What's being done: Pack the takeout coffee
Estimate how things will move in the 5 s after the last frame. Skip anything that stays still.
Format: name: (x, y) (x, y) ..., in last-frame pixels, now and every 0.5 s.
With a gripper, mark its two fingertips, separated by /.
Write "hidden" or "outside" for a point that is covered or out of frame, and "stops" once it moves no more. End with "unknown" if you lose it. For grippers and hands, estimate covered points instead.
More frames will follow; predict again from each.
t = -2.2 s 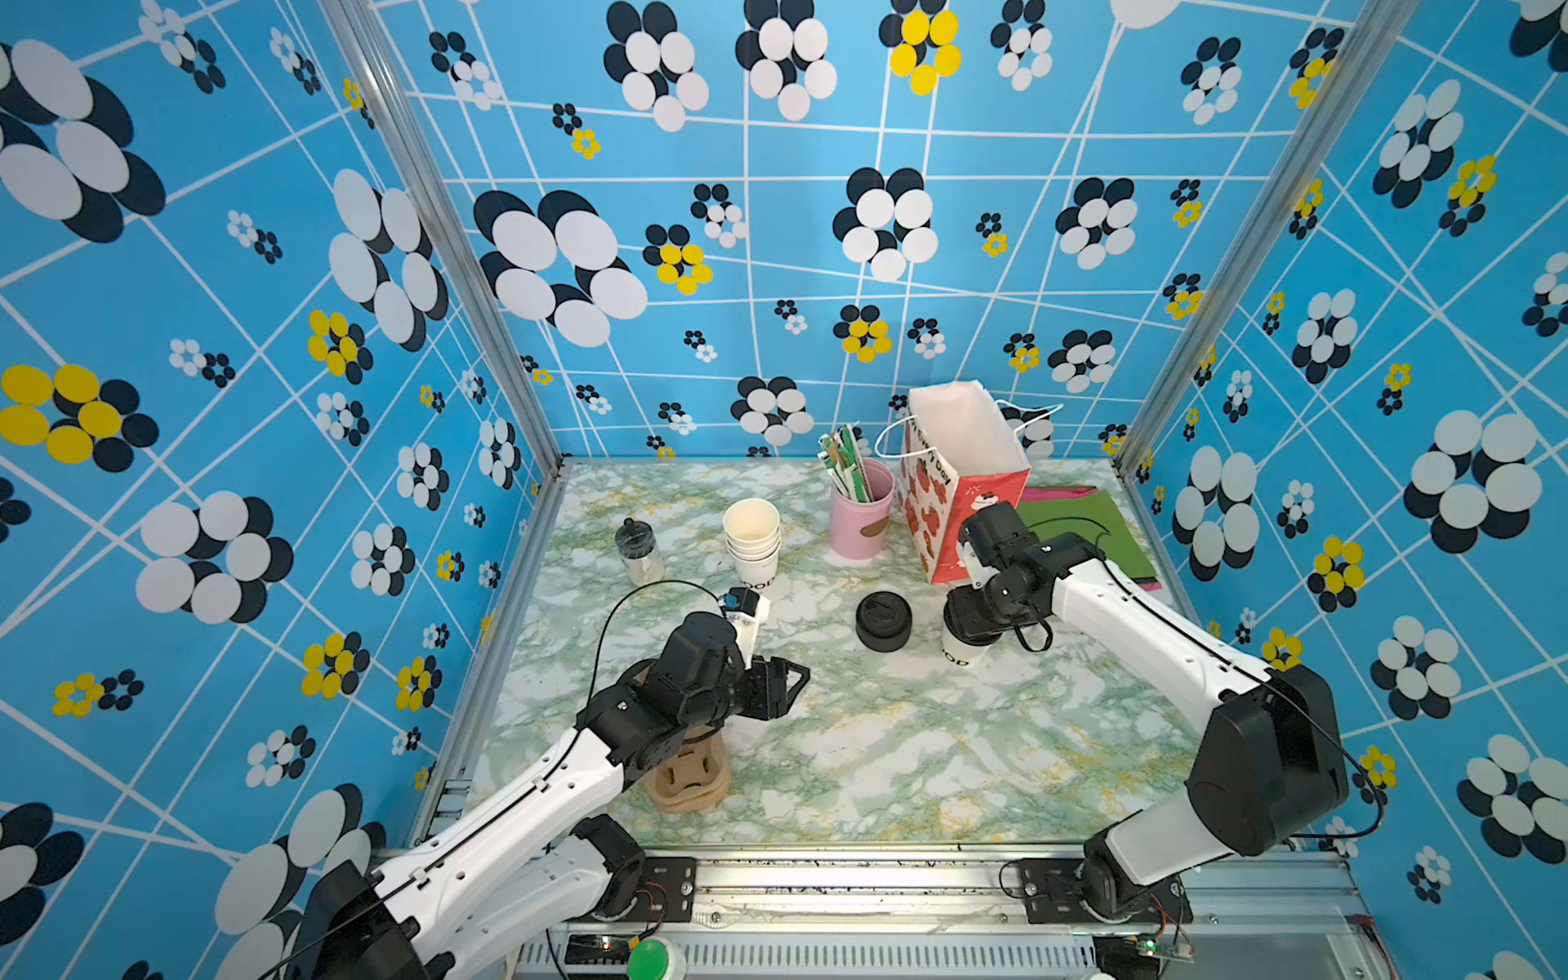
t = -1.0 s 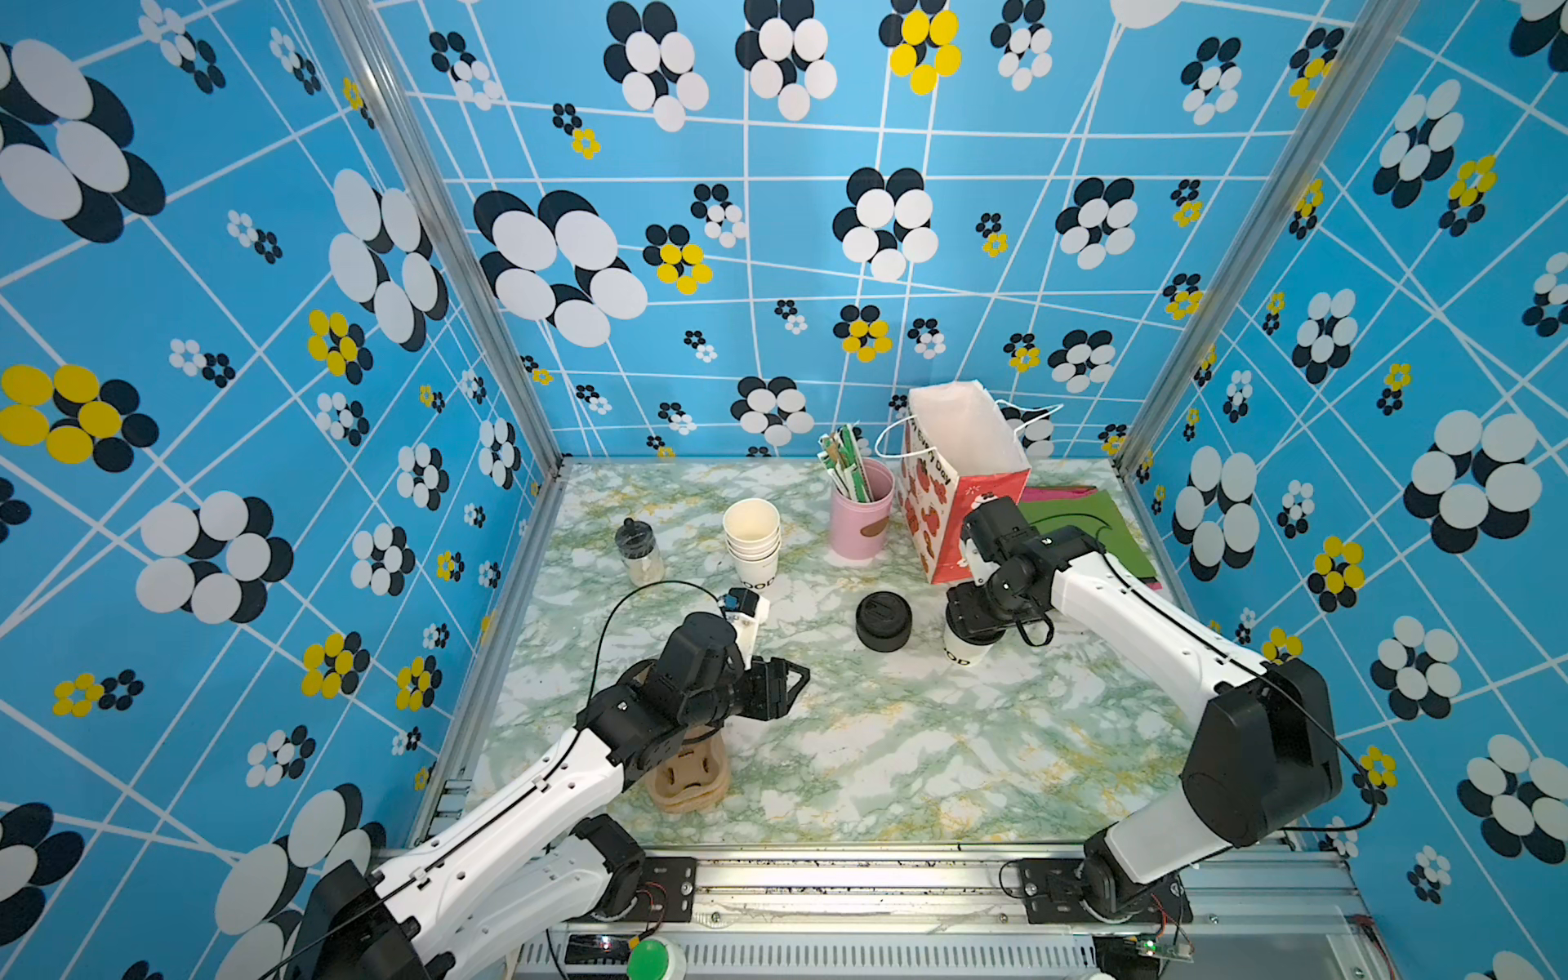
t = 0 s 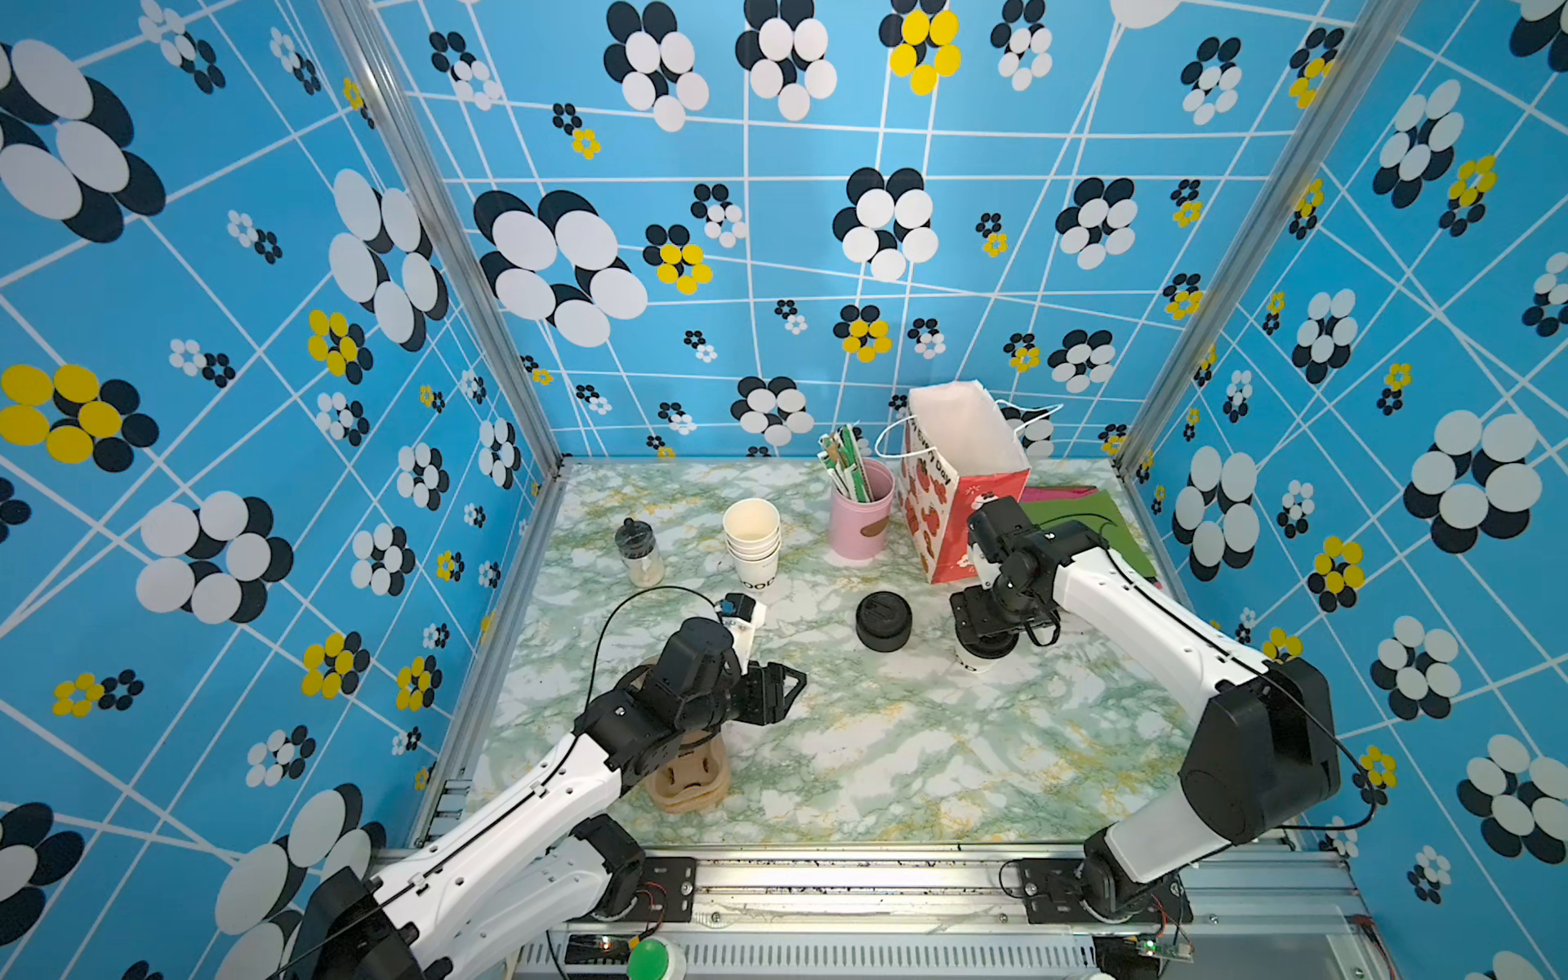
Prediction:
brown pulp cup carrier: (674, 730) (674, 730) (674, 730) (674, 730) (674, 730) (674, 730) (674, 730) (674, 730) (680, 730) (719, 732) (808, 726)
stack of brown pulp cup carriers: (674, 735) (674, 735) (674, 735) (674, 735) (674, 735) (674, 735) (674, 735) (674, 735) (680, 735) (719, 736) (808, 731)
robot's left gripper: (772, 675)/(805, 679) (771, 675)/(804, 680) (771, 675)/(803, 679) (763, 671)/(805, 679) (746, 661)/(794, 676) (687, 676)/(745, 676) (686, 681)/(732, 676) (691, 677)/(725, 672) (700, 678)/(713, 676) (745, 679)/(759, 677) (831, 675)/(844, 673)
robot's right gripper: (963, 632)/(1018, 620) (964, 624)/(1020, 612) (962, 615)/(1018, 603) (977, 531)/(1036, 521) (952, 464)/(1005, 455) (935, 478)/(985, 467) (956, 495)/(1008, 483) (956, 515)/(1007, 501) (955, 517)/(1006, 502) (956, 529)/(1009, 512) (960, 539)/(1015, 522)

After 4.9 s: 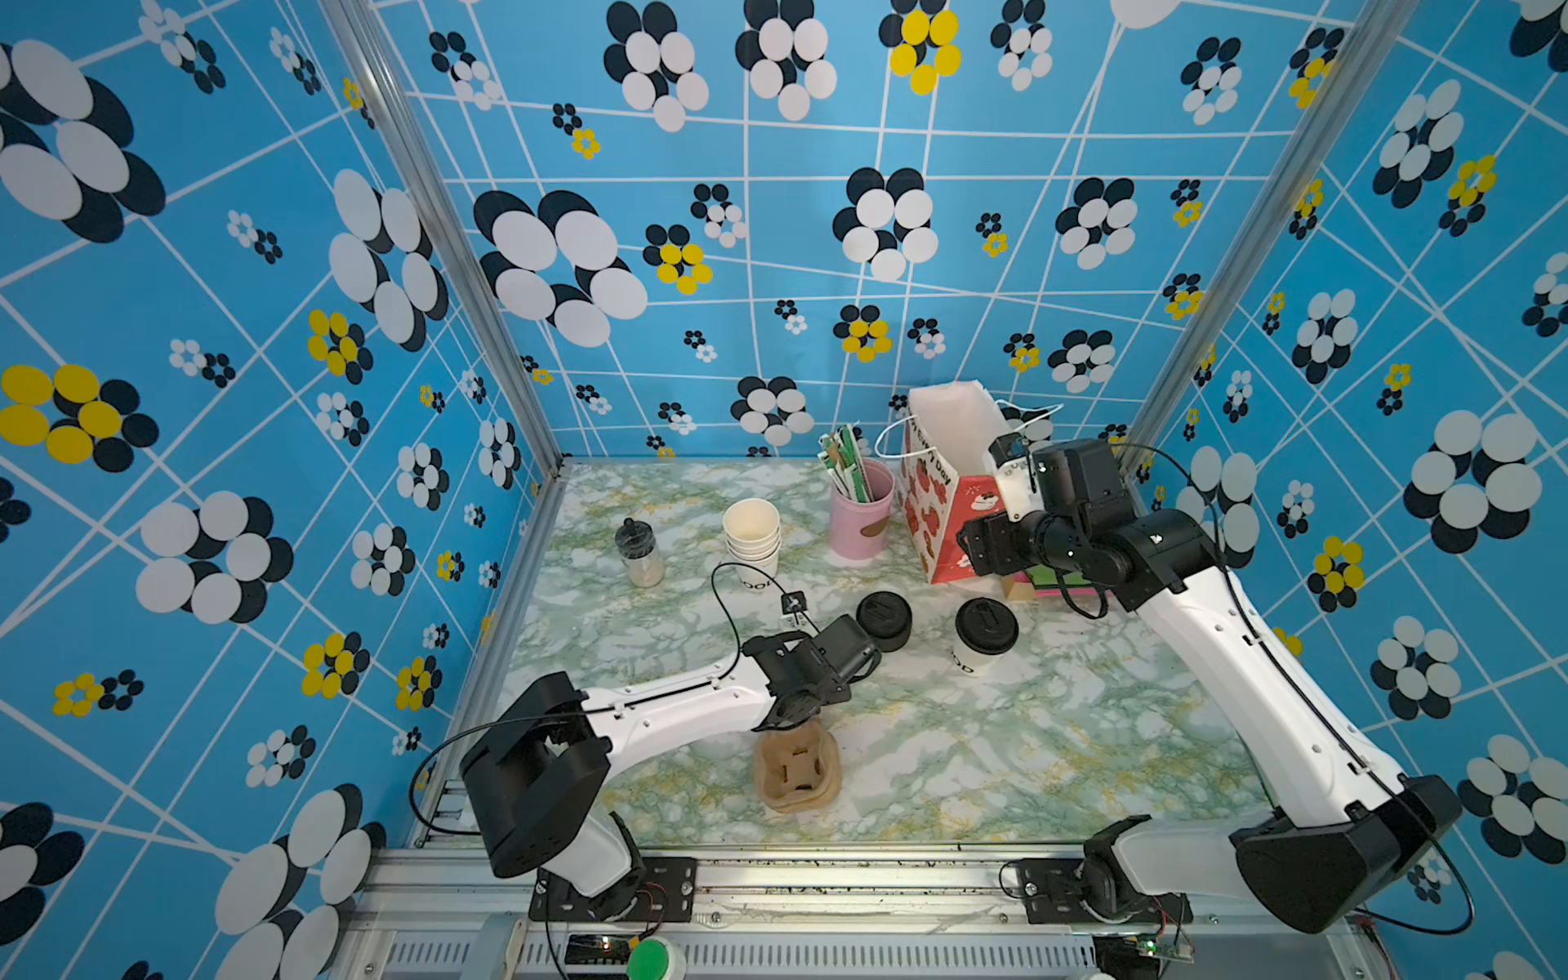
red and white paper bag: (963, 483) (963, 483) (963, 483) (963, 483) (963, 483) (963, 483) (963, 483) (953, 484) (929, 486) (904, 489) (878, 514)
brown pulp cup carrier: (791, 728) (872, 720) (919, 718) (943, 718) stops
stack of brown pulp cup carriers: (791, 733) (872, 725) (919, 723) (943, 723) stops
robot's left gripper: (809, 676)/(822, 674) (888, 671)/(902, 670) (927, 671)/(940, 669) (924, 667)/(961, 660) (829, 607)/(892, 605) (752, 648)/(811, 674) (742, 661)/(798, 687) (744, 663)/(799, 685) (743, 662)/(797, 684) (725, 645)/(781, 662) (668, 611)/(730, 617)
robot's right gripper: (959, 538)/(1013, 520) (979, 540)/(1037, 525) (977, 541)/(1038, 527) (975, 542)/(1037, 527) (967, 509)/(1029, 497) (937, 444)/(989, 435) (916, 459)/(950, 450) (935, 457)/(937, 457) (959, 395)/(961, 394) (901, 451)/(903, 449) (863, 536)/(864, 534)

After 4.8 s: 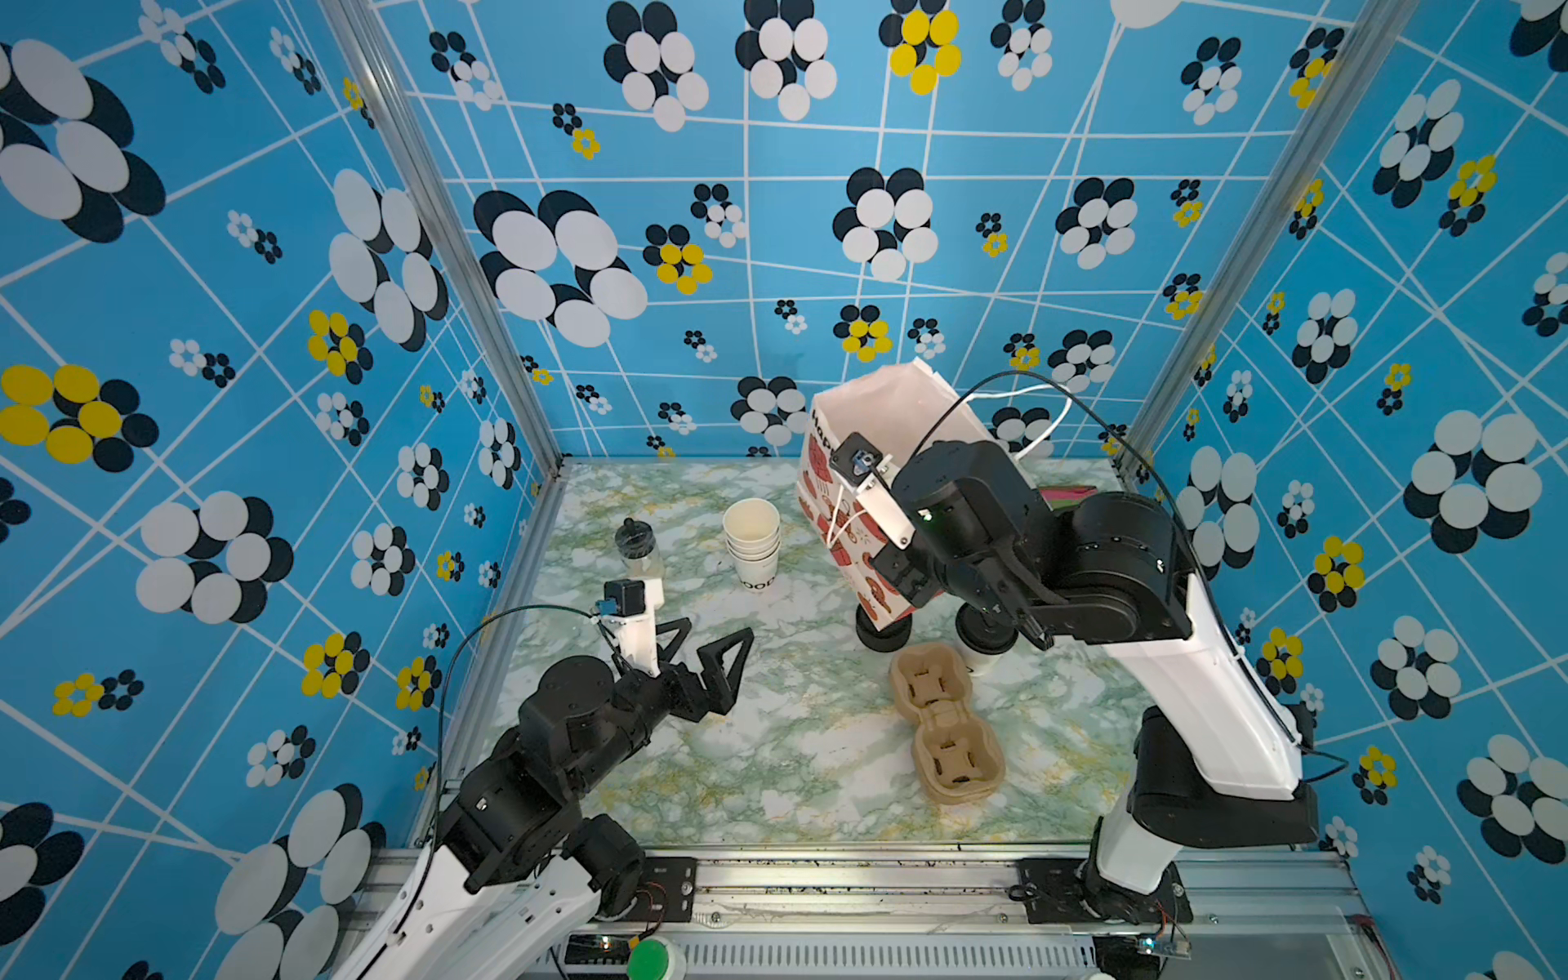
red and white paper bag: (889, 490) (860, 549) (817, 608) (791, 644) (787, 647) (787, 647) (788, 647) (791, 647) (791, 647) (782, 639) (780, 641)
robot's left gripper: (692, 622)/(751, 633) (655, 603)/(718, 603) (645, 591)/(704, 581) (641, 586)/(697, 573) (626, 585)/(684, 572) (631, 578)/(691, 569) (662, 551)/(704, 553) (702, 546)/(739, 558) (719, 545)/(738, 553) (719, 550)/(721, 551) (712, 559)/(714, 559)
robot's right gripper: (882, 512)/(884, 511) (836, 572)/(838, 570) (797, 639)/(798, 638) (759, 662)/(761, 660) (731, 676)/(754, 648) (724, 680)/(768, 624) (794, 643)/(855, 585) (896, 659)/(960, 630) (919, 686)/(987, 669) (920, 708)/(976, 696) (929, 712)/(971, 705)

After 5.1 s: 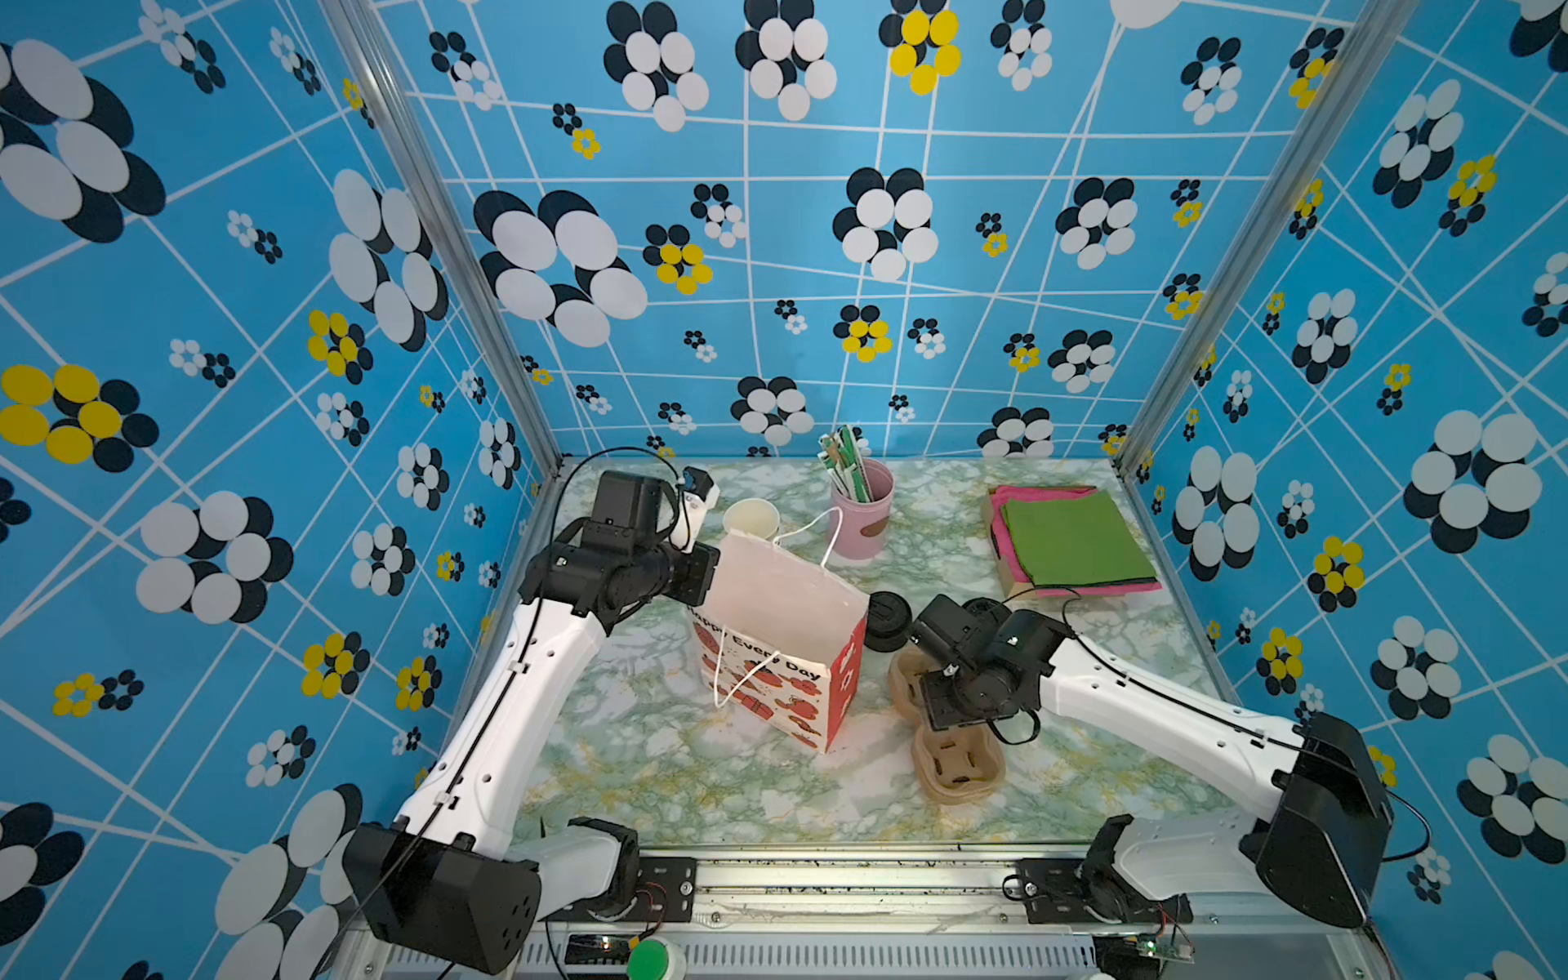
brown pulp cup carrier: (946, 718) (946, 718) (946, 718) (946, 718) (947, 715) (954, 690) (945, 617) (877, 540) (771, 549) (748, 577) (762, 608)
robot's right gripper: (932, 712)/(971, 705) (931, 715)/(959, 709) (931, 720)/(959, 714) (933, 719)/(955, 715) (935, 718)/(953, 715) (945, 695)/(963, 692) (943, 620)/(961, 614) (873, 543)/(888, 533) (770, 571)/(783, 556) (753, 590)/(765, 575) (765, 622)/(777, 607)

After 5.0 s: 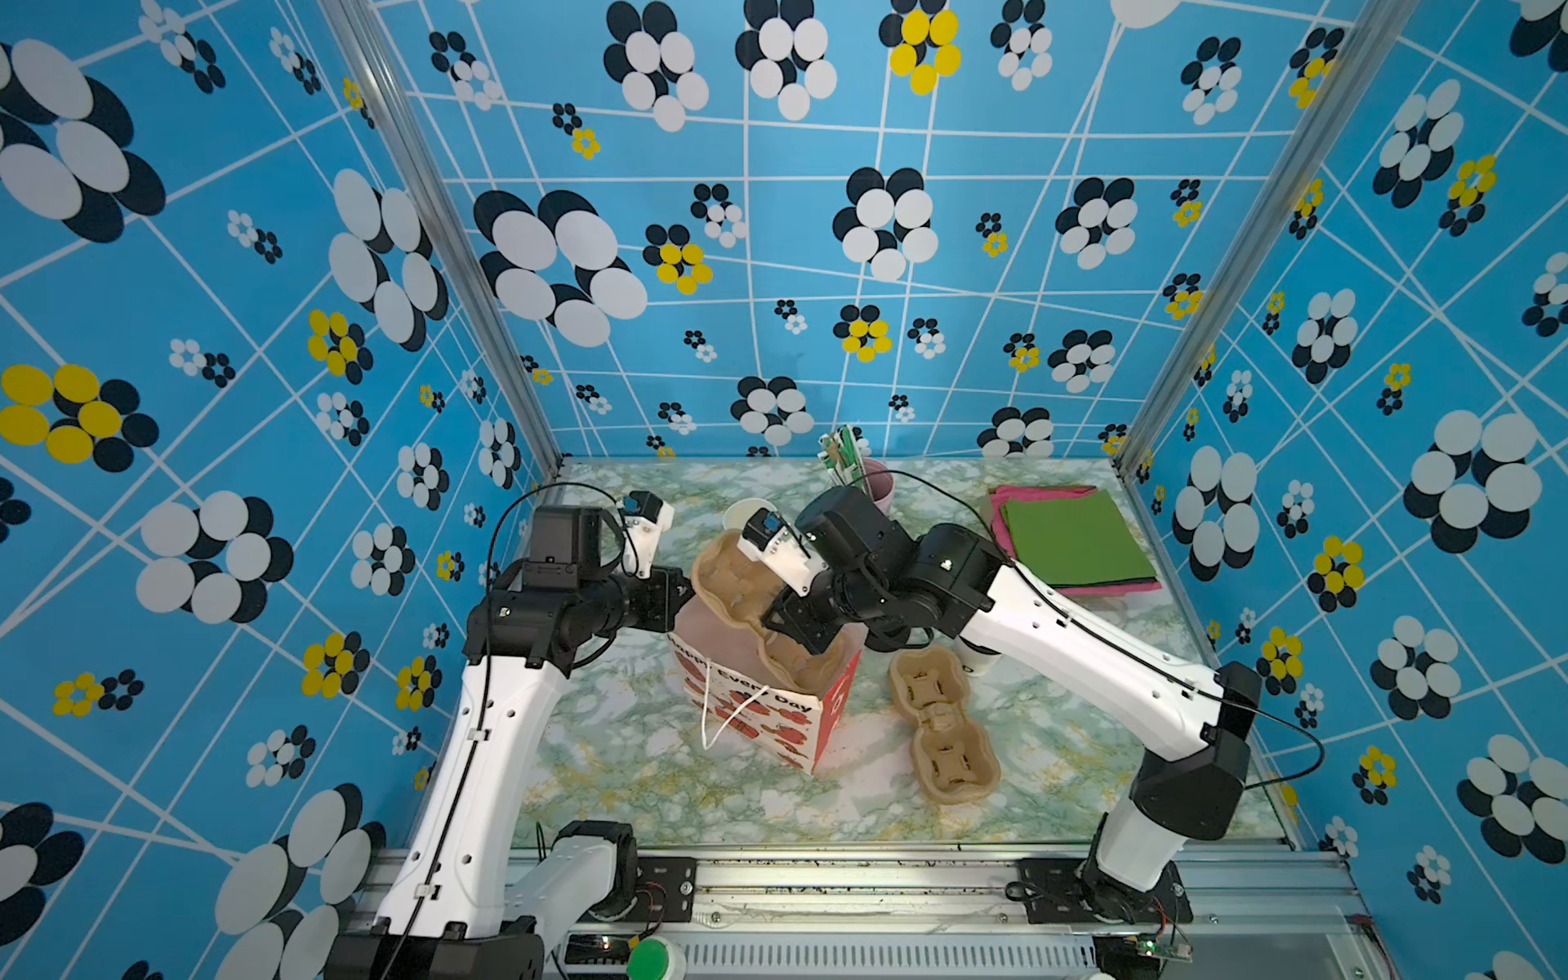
brown pulp cup carrier: (762, 608) (762, 622) (751, 631) (744, 640) (743, 644) (745, 647) (746, 655) (747, 662) (748, 670) stops
robot's right gripper: (765, 622)/(777, 607) (769, 640)/(780, 624) (755, 644)/(766, 628) (754, 661)/(766, 643) (753, 666)/(764, 646) (761, 670)/(772, 649) (758, 681)/(770, 660) (755, 689)/(768, 670) (756, 703)/(769, 686) stops

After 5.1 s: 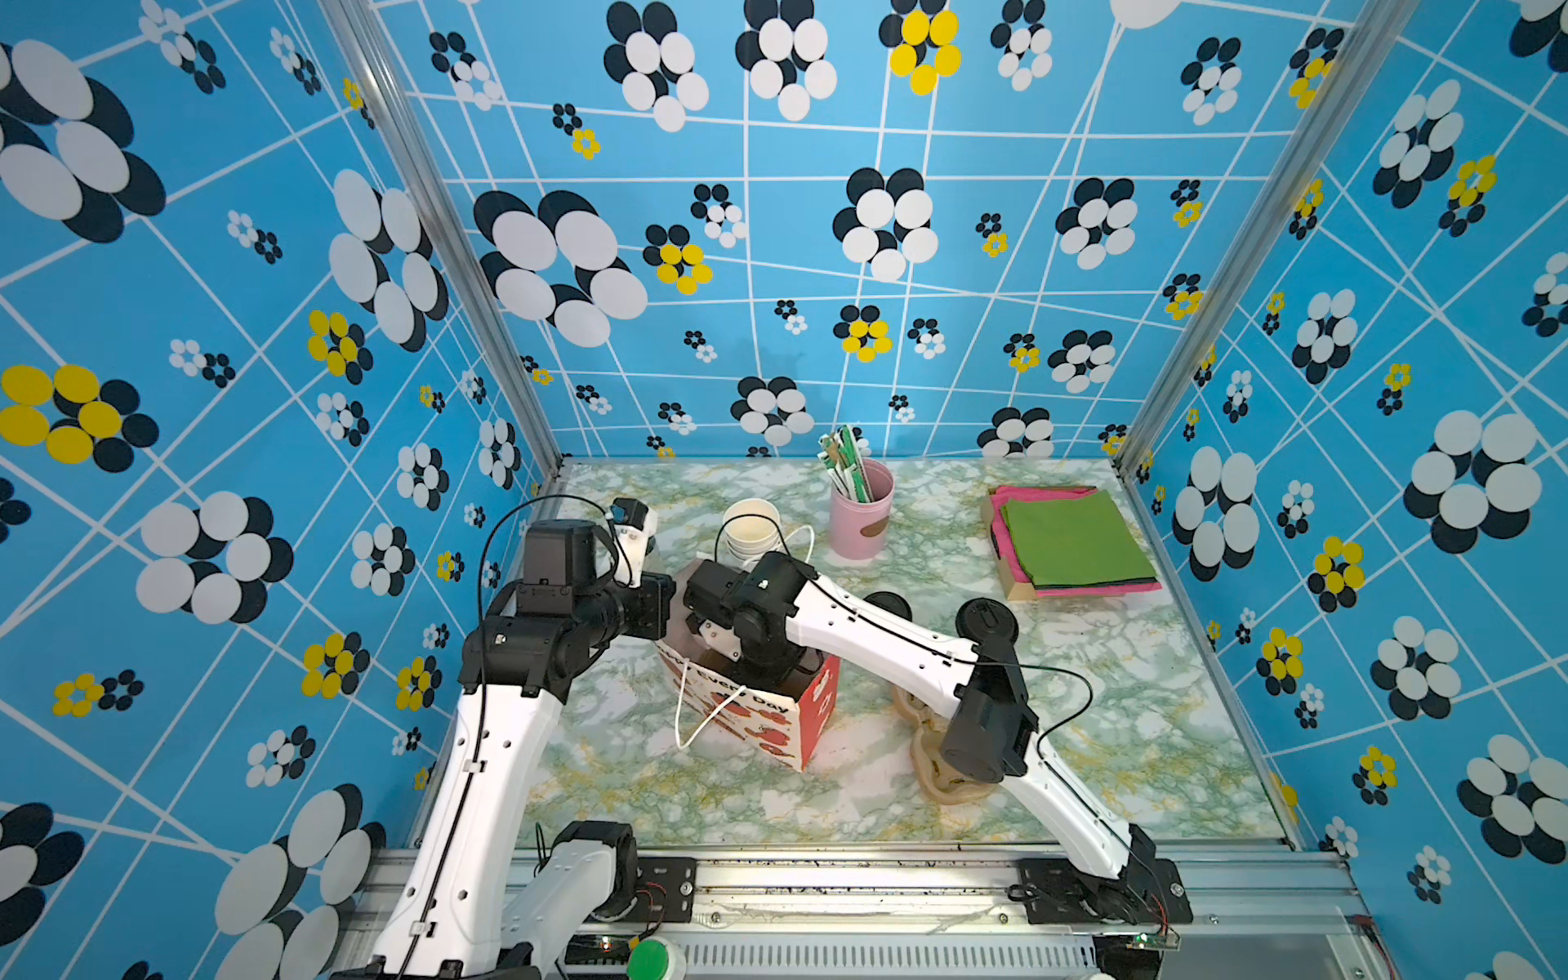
robot's right gripper: (746, 708)/(773, 673) (726, 679)/(767, 625) (734, 625)/(784, 563) (870, 577)/(935, 538) (960, 607)/(1028, 591) (961, 622)/(1025, 610) (958, 632)/(1016, 616) stops

